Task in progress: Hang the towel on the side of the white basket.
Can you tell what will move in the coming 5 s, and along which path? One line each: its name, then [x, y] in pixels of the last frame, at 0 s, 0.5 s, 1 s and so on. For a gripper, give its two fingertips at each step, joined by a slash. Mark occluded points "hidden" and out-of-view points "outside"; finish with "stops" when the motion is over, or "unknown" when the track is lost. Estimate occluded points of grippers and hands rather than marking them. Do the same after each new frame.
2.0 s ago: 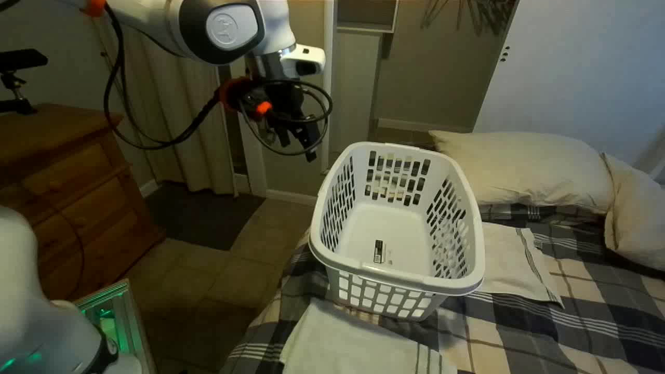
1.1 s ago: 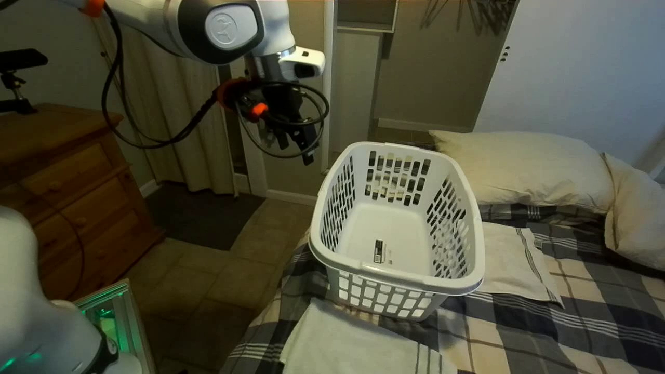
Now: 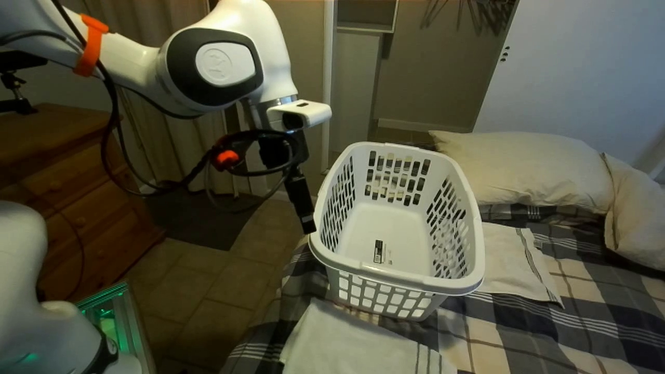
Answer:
gripper: [312, 231]/[304, 212] [312, 231]/[304, 212] [312, 231]/[304, 212] [321, 234]/[309, 221] [309, 236]/[299, 218] [274, 240]/[265, 217] [277, 239]/[266, 217] [277, 239]/[266, 217] [282, 248]/[272, 226] [284, 268]/[277, 244] [295, 290]/[287, 270]

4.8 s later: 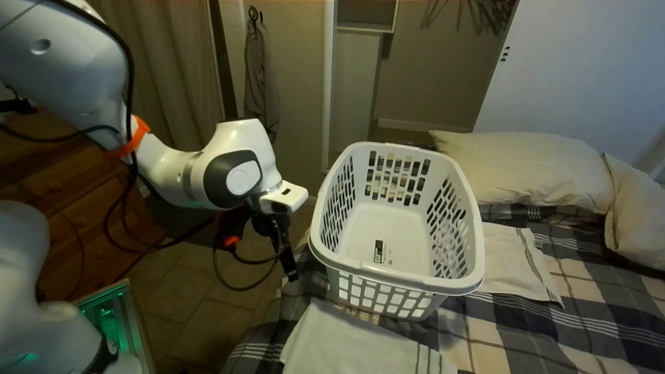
white towel with grey stripes: [364, 355] [364, 355] [364, 355] [364, 355] [363, 355] [361, 355] [353, 357] [349, 357] [352, 350] [354, 342] [356, 334]
gripper: [294, 277]/[286, 256] [293, 305]/[285, 285] [293, 322]/[285, 302] [308, 325]/[300, 306] [315, 330]/[310, 319] [311, 329]/[310, 327] [296, 332]/[296, 329] [301, 340]/[301, 337] [326, 325]/[326, 322] [341, 303]/[341, 299] [342, 302]/[342, 299]

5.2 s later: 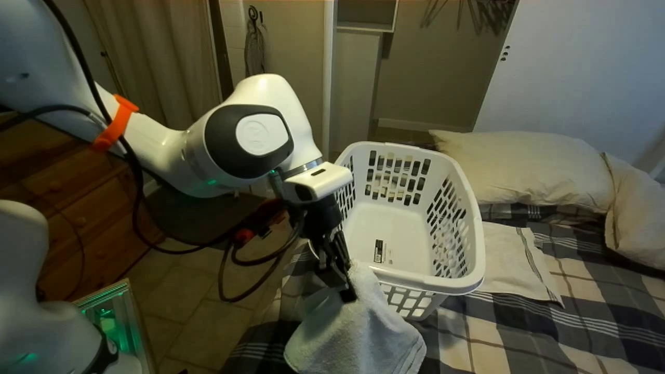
white towel with grey stripes: [356, 331] [371, 322] [373, 301] [376, 275] [383, 261] [389, 258] [389, 260] [389, 262] [383, 285] stops
gripper: [352, 298]/[352, 295] [378, 285]/[379, 281] [374, 255]/[377, 252] [376, 222]/[379, 220] [391, 185]/[395, 184] [398, 179]/[402, 177] [399, 194]/[402, 192] [405, 188]/[408, 186] [396, 195]/[409, 185] [388, 197]/[404, 181] [365, 203]/[375, 188]

